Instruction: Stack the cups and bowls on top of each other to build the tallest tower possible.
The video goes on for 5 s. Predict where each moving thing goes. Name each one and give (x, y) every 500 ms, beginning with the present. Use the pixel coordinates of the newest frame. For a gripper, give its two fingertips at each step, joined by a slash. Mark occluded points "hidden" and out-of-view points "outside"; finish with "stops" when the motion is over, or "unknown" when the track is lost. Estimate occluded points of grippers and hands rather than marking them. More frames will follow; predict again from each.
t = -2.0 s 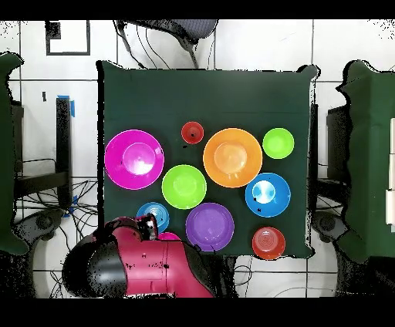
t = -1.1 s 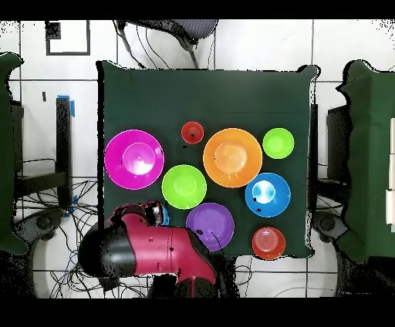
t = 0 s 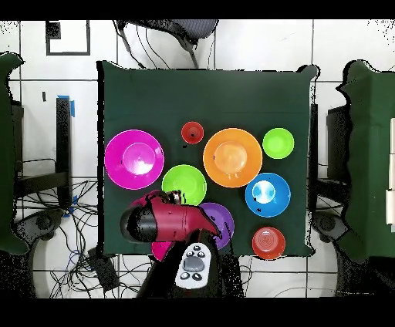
gripper: (165, 193)/(177, 192) (167, 195)/(178, 194) (167, 192)/(178, 192) (171, 183)/(181, 183) (170, 170)/(181, 170) (165, 162)/(177, 162) (163, 152)/(175, 152) (165, 129)/(177, 129) (163, 119)/(176, 120) (164, 123)/(176, 123) (171, 126)/(183, 125)

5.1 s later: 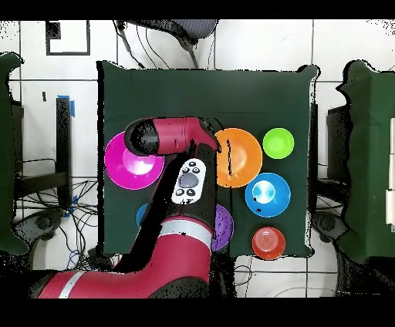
gripper: (175, 126)/(187, 125) (179, 126)/(191, 126) (178, 125)/(189, 125) (177, 124)/(189, 124) (178, 122)/(189, 123) (176, 123)/(188, 123) (182, 123)/(182, 123) (183, 124)/(183, 124) (184, 125)/(184, 125) (184, 126)/(184, 126) (185, 130)/(185, 130)

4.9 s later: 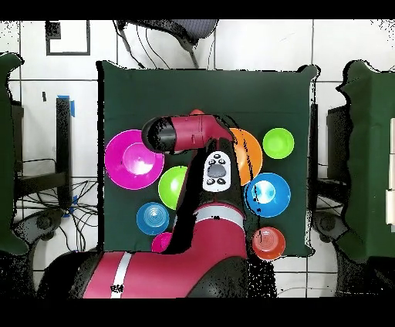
small red cup: (194, 122) (195, 122) (199, 124) (202, 125) (202, 125) (201, 124) stops
gripper: (185, 129)/(185, 129) (183, 131)/(187, 130) (176, 130)/(188, 129) (166, 130)/(177, 128) (163, 131)/(174, 129) (170, 133)/(180, 130) (174, 129)/(185, 126) (184, 132)/(194, 128) (189, 133)/(199, 129) stops

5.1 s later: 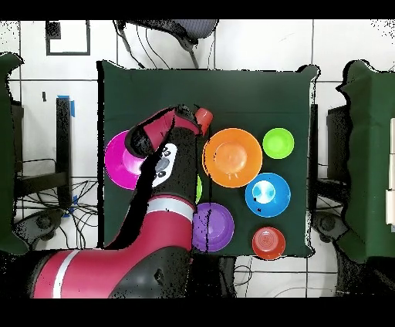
small red cup: (202, 122) (202, 122) (202, 122) (203, 122) (204, 124) (204, 127) hidden hidden hidden hidden (160, 109)
gripper: (189, 132)/(198, 127) (188, 131)/(197, 126) (191, 127)/(199, 121) (192, 123)/(200, 117) (199, 118)/(199, 118) (204, 118)/(204, 118) (206, 112)/(206, 112) (207, 102)/(207, 102) (199, 98)/(199, 98) (184, 97)/(184, 97) (169, 101)/(169, 101)

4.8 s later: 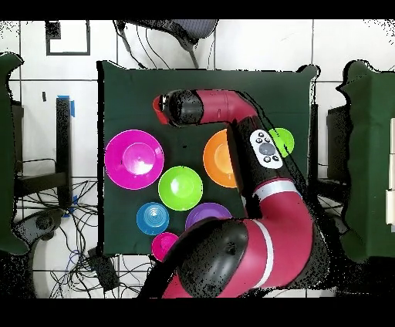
small red cup: (163, 110) (152, 107) (150, 103) (150, 90) (146, 84) (143, 83) (144, 84) (146, 84) (146, 86) (147, 87) (150, 88)
gripper: (174, 101)/(174, 101) (163, 99)/(163, 99) (161, 96)/(161, 96) (164, 83)/(164, 83) (160, 76)/(160, 76) (156, 75)/(156, 75) (157, 74)/(157, 74) (156, 75)/(156, 75) (156, 76)/(156, 76) (157, 77)/(157, 77) (159, 79)/(159, 79)

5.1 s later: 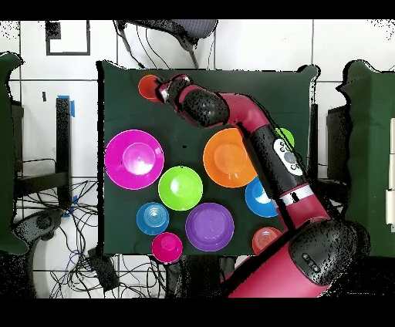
small red cup: (150, 88) (154, 93) (153, 94) (154, 95) (165, 96) hidden hidden (209, 126) (210, 129) stops
gripper: (159, 79)/(159, 79) (161, 84)/(161, 84) (161, 86)/(161, 86) (161, 86)/(161, 86) (156, 88)/(166, 82) (156, 88)/(166, 82) (156, 88)/(166, 82) (154, 90)/(163, 83) (155, 94)/(164, 86) (167, 102)/(175, 94) (178, 97)/(187, 89)

